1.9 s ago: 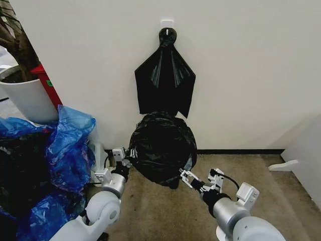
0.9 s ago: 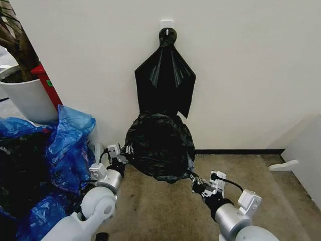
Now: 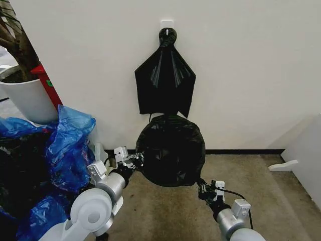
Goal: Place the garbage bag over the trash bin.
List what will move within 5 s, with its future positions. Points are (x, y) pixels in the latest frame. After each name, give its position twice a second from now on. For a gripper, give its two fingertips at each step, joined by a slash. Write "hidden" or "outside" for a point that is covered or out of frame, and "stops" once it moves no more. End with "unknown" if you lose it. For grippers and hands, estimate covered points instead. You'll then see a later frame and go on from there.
black garbage bag: (171, 151) (170, 150) (168, 148) (166, 145) (161, 152) (173, 167) (180, 183) (179, 184) (187, 190) (191, 193) (191, 193)
white trash bin: (171, 153) (170, 150) (168, 148) (165, 144) (162, 150) (174, 162) (182, 174) (182, 175) (189, 181) (192, 184) (192, 184)
robot's left gripper: (141, 146)/(142, 145) (143, 148)/(144, 148) (139, 145)/(140, 145) (132, 142)/(133, 142) (135, 141)/(135, 141) (134, 142)/(134, 142) (145, 143)/(145, 143) (161, 155)/(161, 155) (165, 158)/(165, 158) (171, 165)/(171, 165) (171, 165)/(171, 165)
robot's right gripper: (193, 175)/(193, 175) (200, 182)/(200, 182) (209, 185)/(200, 184) (218, 179)/(199, 180) (215, 188)/(196, 191) (217, 183)/(199, 191) (233, 144)/(216, 151) (219, 149)/(204, 154) (215, 156)/(201, 161) (227, 151)/(212, 153) (227, 151)/(212, 153)

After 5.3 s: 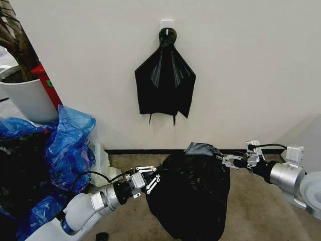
black garbage bag: (191, 193) (191, 193) (191, 193) (191, 193) (180, 175) (174, 170) (177, 174) (177, 173) (176, 176) (183, 185) (186, 189)
white trash bin: (192, 184) (192, 184) (192, 184) (192, 184) (181, 169) (175, 165) (178, 169) (178, 168) (177, 171) (183, 178) (187, 181)
robot's left gripper: (171, 165)/(171, 165) (171, 165)/(171, 165) (171, 165)/(171, 165) (171, 165)/(171, 165) (160, 150)/(160, 150) (155, 147)/(155, 147) (152, 145)/(152, 145) (156, 149)/(156, 149) (152, 150)/(152, 151) (161, 156)/(161, 156) (165, 160)/(165, 160)
robot's right gripper: (227, 151)/(212, 153) (227, 151)/(212, 153) (227, 151)/(212, 153) (227, 151)/(212, 153) (223, 151)/(208, 154) (215, 151)/(198, 155) (210, 139)/(192, 146) (215, 141)/(199, 147) (216, 136)/(203, 138) (218, 148)/(202, 149) (228, 148)/(211, 147)

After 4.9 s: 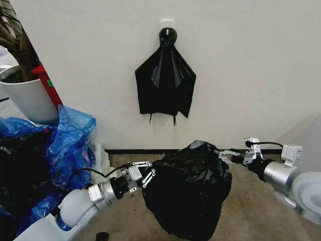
black garbage bag: (188, 190) (182, 184) (176, 177) (173, 171) (171, 165) (163, 165) (161, 171) (167, 176) (170, 176) (173, 175) (175, 172)
white trash bin: (189, 182) (183, 177) (178, 172) (176, 168) (174, 164) (165, 165) (162, 171) (167, 175) (171, 176) (173, 174) (175, 172)
robot's left gripper: (165, 159)/(165, 160) (164, 156)/(164, 156) (151, 153)/(151, 153) (149, 149)/(149, 149) (146, 144)/(146, 144) (139, 144)/(140, 144) (131, 151)/(131, 151) (142, 162)/(142, 162) (145, 160)/(145, 160) (147, 158)/(147, 158) (149, 155)/(149, 155)
robot's right gripper: (226, 148)/(210, 148) (227, 144)/(213, 142) (223, 141)/(212, 137) (220, 152)/(207, 150) (233, 154)/(220, 150) (235, 143)/(221, 140) (216, 142)/(201, 143) (163, 158)/(158, 159) (165, 156)/(165, 156) (173, 159)/(173, 159) (166, 164)/(166, 164)

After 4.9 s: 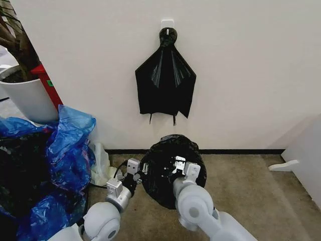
black garbage bag: (174, 172) (180, 174) (184, 180) (176, 173) (176, 171) (177, 173) (179, 173) (178, 169) (176, 168) (178, 168) (181, 170)
white trash bin: (174, 171) (180, 173) (185, 178) (177, 172) (176, 170) (178, 172) (179, 171) (178, 168) (176, 167) (179, 167) (181, 169)
robot's left gripper: (148, 155)/(148, 155) (153, 153)/(153, 153) (158, 155)/(158, 155) (151, 151)/(151, 152) (152, 150)/(152, 150) (151, 148)/(152, 148) (156, 154)/(156, 154) (154, 150)/(155, 150) (149, 147)/(149, 148) (151, 147)/(151, 147) (155, 149)/(155, 149)
robot's right gripper: (165, 164)/(165, 164) (172, 161)/(172, 160) (175, 160)/(174, 160) (170, 159)/(170, 159) (162, 171)/(161, 171) (164, 164)/(164, 164) (166, 152)/(166, 152) (167, 152)/(167, 152) (164, 158)/(164, 158) (171, 159)/(171, 159) (175, 159)/(175, 159)

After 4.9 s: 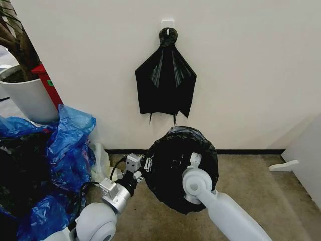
black garbage bag: (182, 170) (176, 170) (163, 163) (153, 155) (143, 147) (147, 147) (149, 148) (154, 150) (154, 150) (150, 149) (151, 149)
white trash bin: (182, 169) (177, 169) (164, 163) (154, 157) (145, 150) (148, 150) (151, 150) (156, 151) (156, 150) (151, 150) (152, 150)
robot's left gripper: (154, 148)/(154, 148) (150, 150)/(150, 150) (137, 147)/(137, 147) (132, 160)/(132, 160) (117, 152)/(117, 152) (122, 152)/(122, 152) (125, 153)/(125, 153) (127, 153)/(127, 153) (133, 155)/(133, 155) (126, 154)/(126, 154) (126, 154)/(126, 154)
robot's right gripper: (175, 159)/(175, 159) (169, 159)/(169, 159) (158, 156)/(158, 156) (179, 143)/(171, 142) (189, 162)/(182, 162) (188, 163)/(180, 161) (187, 163)/(180, 161) (187, 164)/(185, 163) (189, 165)/(189, 165) (192, 170)/(187, 170) (174, 177)/(163, 181)

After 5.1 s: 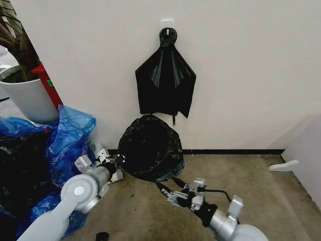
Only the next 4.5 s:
black garbage bag: (151, 149) (156, 150) (160, 147) (154, 149) (152, 155) (159, 165) (170, 175) (169, 176) (170, 178) (171, 178)
white trash bin: (152, 150) (157, 150) (164, 149) (156, 150) (153, 155) (160, 164) (172, 172) (171, 173) (172, 174) (174, 174)
robot's left gripper: (127, 154)/(127, 154) (131, 154)/(131, 154) (137, 154)/(137, 154) (131, 153)/(131, 153) (124, 153)/(124, 153) (137, 150)/(137, 150) (146, 151)/(146, 151) stops
robot's right gripper: (169, 177)/(157, 182) (169, 176)/(157, 181) (178, 177)/(165, 181) (168, 184)/(154, 197) (176, 167)/(160, 183) (214, 133)/(204, 125) (220, 154)/(205, 150) (223, 147)/(208, 143) (212, 153)/(197, 150) (221, 154)/(209, 149)

